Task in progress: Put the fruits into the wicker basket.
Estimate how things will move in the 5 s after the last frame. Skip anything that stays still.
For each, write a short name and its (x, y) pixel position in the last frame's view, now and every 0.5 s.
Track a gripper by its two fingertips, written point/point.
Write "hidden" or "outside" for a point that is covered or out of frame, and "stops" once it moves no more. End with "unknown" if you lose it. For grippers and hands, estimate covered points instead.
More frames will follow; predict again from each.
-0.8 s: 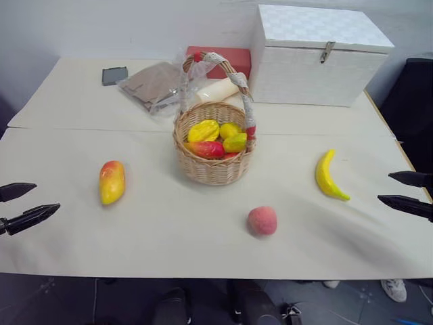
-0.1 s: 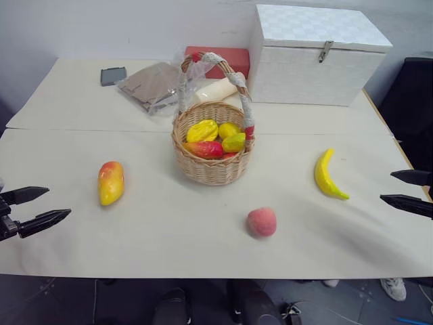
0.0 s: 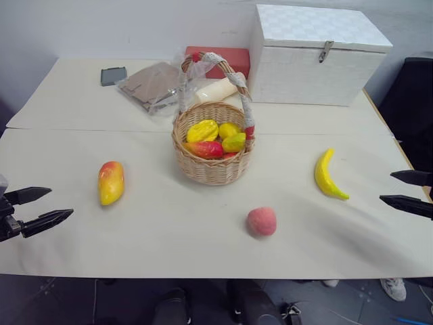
yellow-red mango: (111, 183) (114, 181) (114, 174) (113, 167) (179, 141) (226, 125) (227, 133) (223, 133) (223, 133) (221, 132) (217, 131)
pink peach: (262, 221) (263, 223) (266, 223) (269, 223) (269, 223) (268, 223) (270, 223) (267, 222) (267, 222) (237, 165) (206, 132)
yellow banana: (326, 177) (329, 178) (332, 180) (336, 182) (336, 182) (335, 181) (336, 181) (332, 179) (332, 179) (331, 179) (327, 177)
wicker basket: (214, 133) (216, 133) (221, 133) (225, 133) (226, 133) (224, 133) (226, 134) (221, 134) (222, 133) (219, 133) (214, 133)
left gripper: (52, 190)/(74, 211) (84, 176)/(111, 177) (93, 173)/(119, 177) (103, 171)/(127, 176) (168, 142)/(184, 156) (211, 116)/(220, 140) (189, 133)/(186, 166) (198, 165)/(189, 202) (199, 168)/(193, 206) (183, 156)/(182, 192) (172, 146)/(176, 181)
right gripper: (390, 174)/(379, 197) (335, 179)/(335, 219) (320, 173)/(319, 217) (304, 167)/(302, 215) (311, 163)/(302, 207) (337, 172)/(321, 208) (397, 207)/(377, 233) (324, 208)/(311, 239) (272, 207)/(266, 234) (239, 151)/(226, 175) (216, 116)/(198, 141)

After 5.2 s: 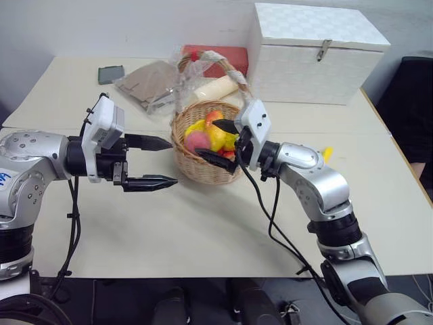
yellow-red mango: (215, 131) (226, 132) (219, 133) (223, 133) (222, 133) (218, 132) (216, 128) (213, 128) (211, 129) (220, 123) (263, 109)
pink peach: (198, 143) (207, 147) (202, 146) (205, 147) (204, 147) (200, 147) (199, 145) (197, 145) (197, 146) (212, 148) (255, 146)
yellow banana: (324, 176) (335, 181) (329, 177) (333, 179) (332, 174) (292, 167) (209, 129) (198, 139) (196, 139) (213, 137) (258, 126)
wicker basket: (211, 133) (225, 133) (219, 133) (223, 133) (221, 133) (217, 133) (214, 130) (212, 129) (211, 130) (221, 126) (267, 119)
left gripper: (173, 146)/(178, 181) (196, 139)/(197, 173) (210, 142)/(206, 179) (213, 143)/(210, 181) (211, 138)/(210, 177) (189, 133)/(193, 170) (175, 129)/(182, 165) (173, 127)/(181, 164) (188, 121)/(194, 158) (189, 119)/(196, 155) (197, 117)/(203, 153)
right gripper: (212, 122)/(194, 150) (307, 165)/(290, 191) (397, 194)/(373, 215) (349, 169)/(323, 176) (340, 172)/(320, 178) (299, 174)/(284, 184) (217, 129)/(201, 142) (214, 118)/(196, 132) (267, 118)/(249, 128) (266, 108)/(253, 113) (320, 108)/(305, 111)

